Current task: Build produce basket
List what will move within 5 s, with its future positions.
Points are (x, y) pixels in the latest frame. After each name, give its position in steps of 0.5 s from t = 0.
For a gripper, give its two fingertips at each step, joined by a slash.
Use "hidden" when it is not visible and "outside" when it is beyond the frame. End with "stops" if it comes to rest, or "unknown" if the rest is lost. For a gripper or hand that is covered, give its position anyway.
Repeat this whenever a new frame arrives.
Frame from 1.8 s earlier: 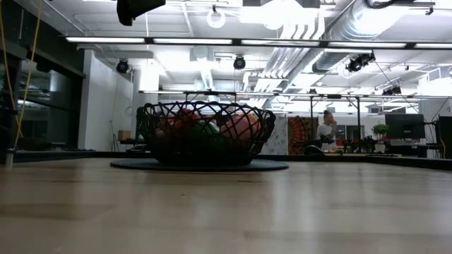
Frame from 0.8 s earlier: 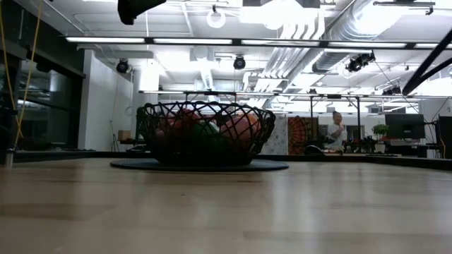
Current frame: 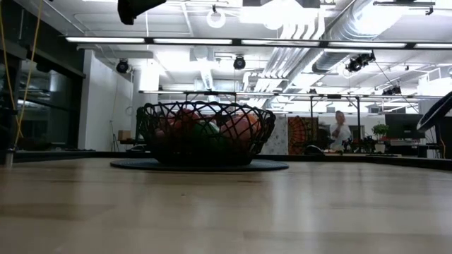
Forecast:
pink dragon fruit: hidden hidden hidden (284, 1) (265, 16) (250, 27) (241, 49) (227, 86) (222, 100) (217, 113) (215, 116)
robot's left gripper: outside (165, 1)/outside outside outside outside outside outside outside outside stops
robot's right gripper: outside outside outside outside (251, 14)/(252, 30) (255, 9)/(254, 22) (247, 23)/(249, 33) (215, 94)/(221, 98) (207, 101)/(214, 104) (219, 84)/(230, 93) (263, 33)/(268, 52)

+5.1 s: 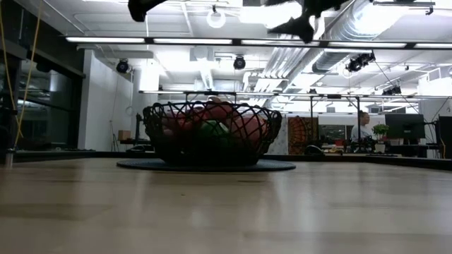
robot's right gripper: (264, 12)/(268, 36) outside/(272, 10) outside/(273, 14) (431, 40)/outside outside outside outside outside outside (381, 74)/(398, 86) outside/(250, 2)

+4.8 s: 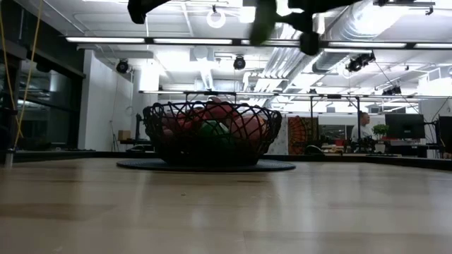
green cucumber: (264, 13) (259, 36) (254, 60) (249, 84) (242, 104) (236, 112) stops
robot's left gripper: outside outside outside outside outside outside outside outside (62, 67)/(81, 38) outside outside
robot's right gripper: (261, 8)/(263, 22) outside/(253, 4) (244, 54)/(244, 57) (246, 82)/(241, 82) (246, 87)/(240, 87) (254, 52)/(251, 61) (263, 3)/(263, 27) outside outside/(266, 13) outside/(268, 20) (271, 3)/(270, 26)

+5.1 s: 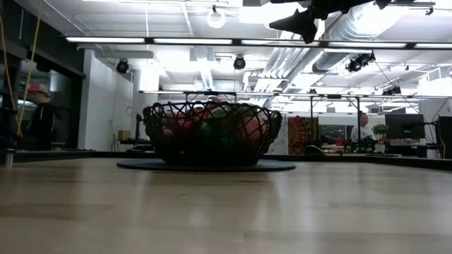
red-orange mango: hidden hidden hidden hidden (161, 7) hidden hidden hidden (195, 95) (193, 103) (196, 105)
robot's left gripper: outside outside outside outside (120, 64)/(133, 35) outside outside outside (204, 67)/(216, 54) (194, 108)/(208, 102) (199, 99)/(214, 88)
robot's right gripper: (271, 3)/(270, 26) (272, 4)/(270, 27) (272, 4)/(270, 27) (272, 6)/(271, 29) (272, 6)/(271, 29) outside outside stops

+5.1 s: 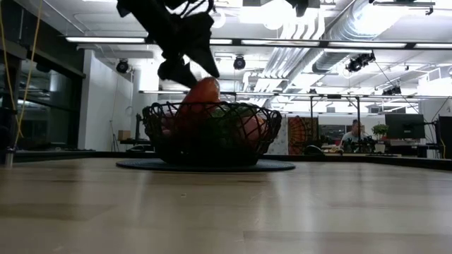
robot's left gripper: (201, 92)/(217, 80) (192, 34)/(204, 15) outside outside outside (133, 20)/(133, 20) (124, 41)/(124, 41) stops
robot's right gripper: outside outside outside outside outside outside outside outside outside (347, 11)/(347, 11) (362, 57)/(362, 57)

